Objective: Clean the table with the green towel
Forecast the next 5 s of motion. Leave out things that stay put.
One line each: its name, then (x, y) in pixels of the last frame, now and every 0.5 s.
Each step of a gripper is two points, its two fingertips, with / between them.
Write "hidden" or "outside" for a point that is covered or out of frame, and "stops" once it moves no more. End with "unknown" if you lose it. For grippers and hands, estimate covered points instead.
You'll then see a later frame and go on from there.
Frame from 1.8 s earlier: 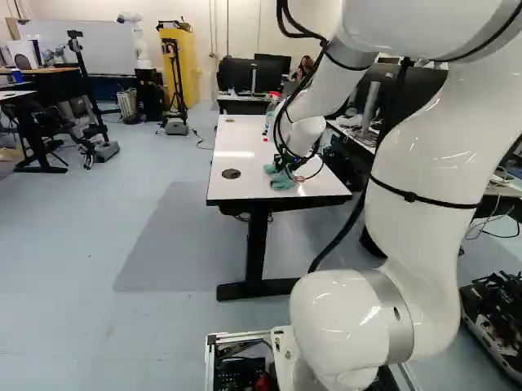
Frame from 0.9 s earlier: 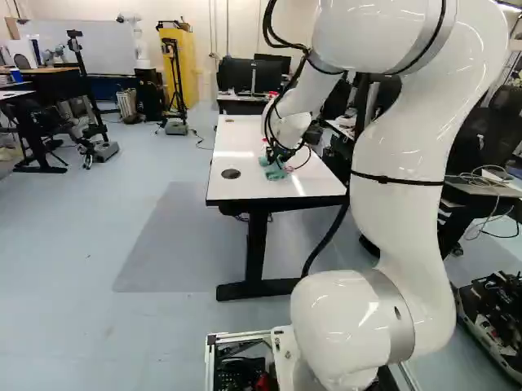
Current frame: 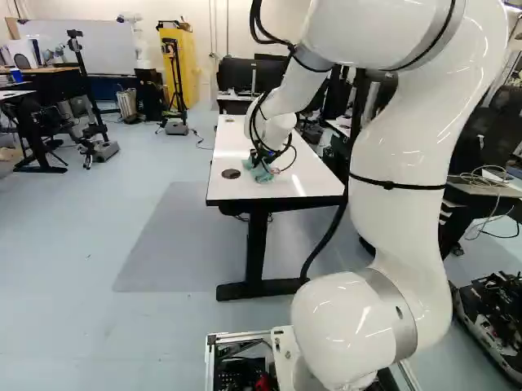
green towel: (259, 169) (261, 173) (261, 171) (262, 171) (265, 172) (267, 174) (276, 173) (278, 172) (290, 167) (302, 164) (313, 161)
robot's right gripper: (256, 168)/(260, 168) (260, 173)/(264, 173) (260, 167)/(265, 167) (260, 169)/(265, 169) (261, 172)/(266, 172) (263, 174)/(269, 174) (272, 173)/(277, 173) (274, 171)/(280, 171) (286, 167)/(291, 167) (298, 162)/(304, 162) (310, 160)/(316, 161)

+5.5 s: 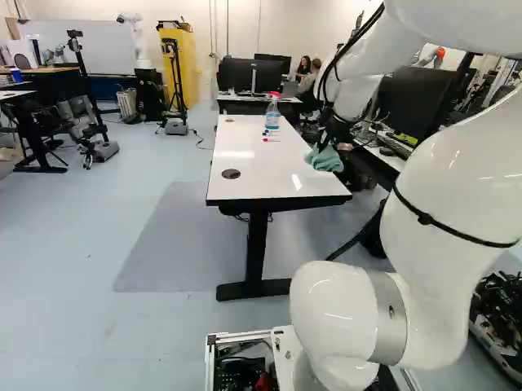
green towel: (324, 158) (326, 169) (329, 181) (327, 182) (327, 182) (327, 182) (327, 182) (327, 182) (327, 182) (327, 182) hidden
robot's right gripper: (320, 157)/(325, 158) (327, 157)/(332, 158) (319, 154)/(341, 158) (314, 151)/(348, 157) (313, 151)/(347, 158) (309, 153)/(343, 159) (303, 156)/(335, 161) (294, 161)/(326, 165) (283, 166)/(316, 169) (276, 172)/(309, 173) (271, 176)/(305, 176)

